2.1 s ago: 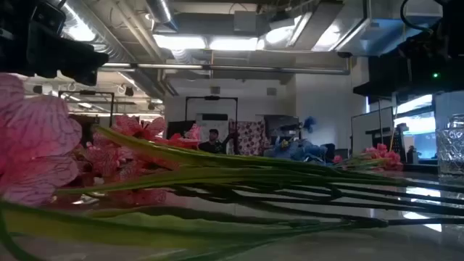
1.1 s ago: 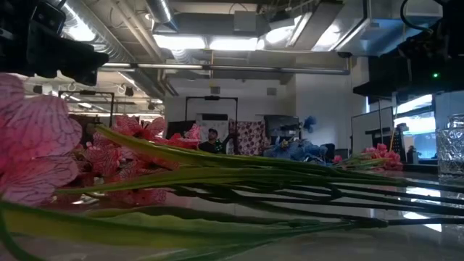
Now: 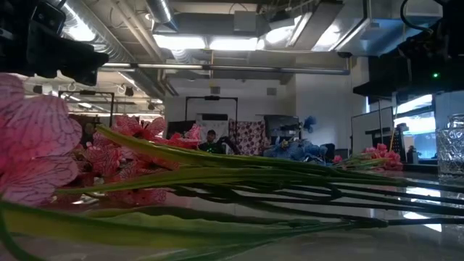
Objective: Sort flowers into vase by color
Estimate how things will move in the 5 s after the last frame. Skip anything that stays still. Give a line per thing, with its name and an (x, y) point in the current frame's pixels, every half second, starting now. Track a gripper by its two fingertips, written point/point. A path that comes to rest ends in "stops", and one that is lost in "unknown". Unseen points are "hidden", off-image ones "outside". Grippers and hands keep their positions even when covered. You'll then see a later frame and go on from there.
robot's left gripper: (105, 58)/(91, 50) (105, 58)/(91, 50) (102, 36)/(85, 22) (132, 52)/(132, 44) (139, 99)/(146, 94) (119, 138)/(129, 133) (102, 156)/(112, 151) (108, 158)/(118, 151) (107, 157)/(118, 150) (100, 164)/(110, 158) (111, 158)/(120, 151)

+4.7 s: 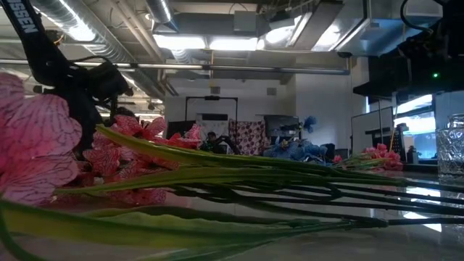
small pink flower bunch: hidden hidden hidden (146, 109) (148, 50) (136, 9) (115, 7) (95, 4) (86, 7) (83, 14) (114, 20)
robot's left gripper: (106, 161)/(116, 154) (109, 158)/(118, 152) (113, 162)/(122, 156) (132, 150)/(133, 150) (158, 37)/(158, 37) outside outside outside outside outside outside
robot's right gripper: (356, 94)/(356, 94) (356, 94)/(356, 94) (356, 94)/(356, 94) (356, 94)/(356, 94) (356, 94)/(356, 94) (356, 94)/(356, 94) (356, 94)/(356, 94) (356, 94)/(356, 94) (356, 94)/(356, 94) (359, 45)/(359, 45) (329, 19)/(328, 25)

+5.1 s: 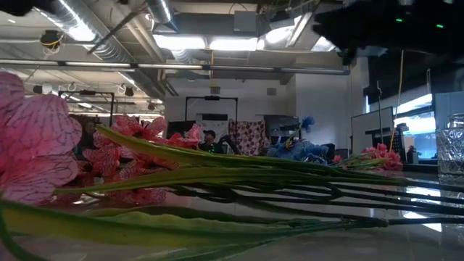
small pink flower bunch: (125, 20) (188, 25) (195, 21) (202, 22) (211, 30) (219, 33) (218, 31) (218, 32) (216, 33) (152, 28) (72, 22)
robot's left gripper: outside outside outside (212, 12)/(212, 3) (209, 9)/outside (203, 14)/outside (205, 24)/(204, 8) (221, 27)/(222, 12) (233, 37)/(234, 32) outside outside
robot's right gripper: (314, 18)/(312, 27) (237, 12)/(236, 34) outside/(194, 21) (195, 23)/(194, 25) (202, 35)/(202, 36) (207, 31)/(206, 31) (207, 33)/(207, 33) (206, 40)/(206, 40) (205, 44)/(205, 48) (228, 23)/(226, 35) (226, 32)/(227, 43)

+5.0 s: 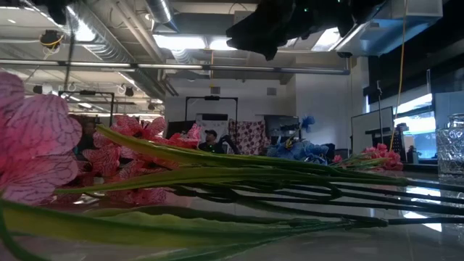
small pink flower bunch: (72, 22) (55, 28) (64, 25) (86, 25) (81, 24) (81, 25) (85, 28) (93, 30) (99, 31) (101, 28) (97, 23)
robot's left gripper: outside (81, 8)/(81, 8) (87, 17)/(87, 17) (106, 25)/(106, 25) (91, 33)/(91, 33) (91, 40)/(91, 39) (93, 49)/(93, 48) (99, 52)/(100, 51) (108, 45)/(108, 45) (110, 45)/(110, 44) (106, 34)/(106, 33)
robot's right gripper: (226, 32)/(227, 43) (225, 31)/(227, 41) (225, 31)/(227, 41) (225, 33)/(228, 43) (228, 43)/(231, 52) (228, 43)/(231, 52) (228, 43)/(231, 52) (229, 46)/(232, 55) (229, 46)/(232, 55) (242, 44)/(245, 51) (251, 38)/(253, 45)

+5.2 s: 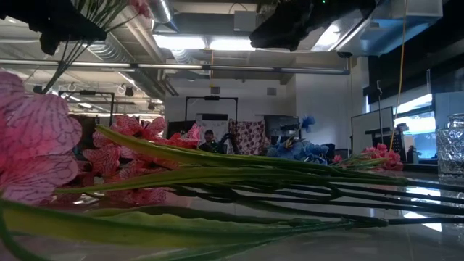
small pink flower bunch: (98, 23) (105, 22) (115, 25) (112, 27) (108, 29) (100, 35) (97, 35) (96, 38) (104, 39) stops
red glass vase: hidden hidden (55, 137) (62, 137) (67, 137) hidden hidden hidden hidden hidden hidden
robot's left gripper: (107, 37)/(107, 36) (113, 38)/(113, 38) (129, 38)/(129, 38) (137, 26)/(137, 25) (121, 53)/(121, 52) (118, 56)/(118, 50) (101, 53)/(97, 41) (52, 59)/(45, 43) outside outside (5, 14)/outside
robot's right gripper: (251, 38)/(252, 45) (250, 35)/(251, 43) (250, 35)/(251, 43) (250, 36)/(252, 44) (250, 35)/(251, 43) (250, 33)/(251, 42) (252, 38)/(253, 46) (250, 34)/(251, 42) (244, 6)/(241, 18) outside/(253, 5) (354, 94)/(324, 119)

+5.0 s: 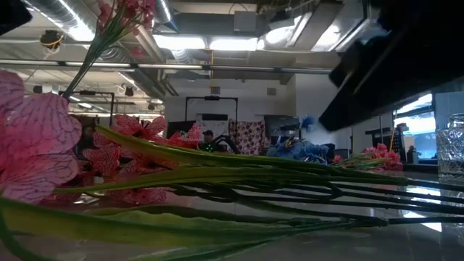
large pink flower bunch with long leaves: (160, 178) (163, 182) (166, 186) (154, 193) (119, 178) (162, 91) (285, 8) (283, 14) (280, 20) (279, 18) (284, 19)
robot's left gripper: (5, 14)/outside (4, 2)/outside (5, 4)/outside (10, 5)/outside (32, 5)/outside outside (49, 3)/outside outside outside outside outside
robot's right gripper: (354, 94)/(324, 119) (344, 207)/(309, 213) (360, 158)/(295, 183) (345, 112)/(298, 130) (290, 218)/(275, 205) (233, 7)/(234, 8) outside outside outside outside outside

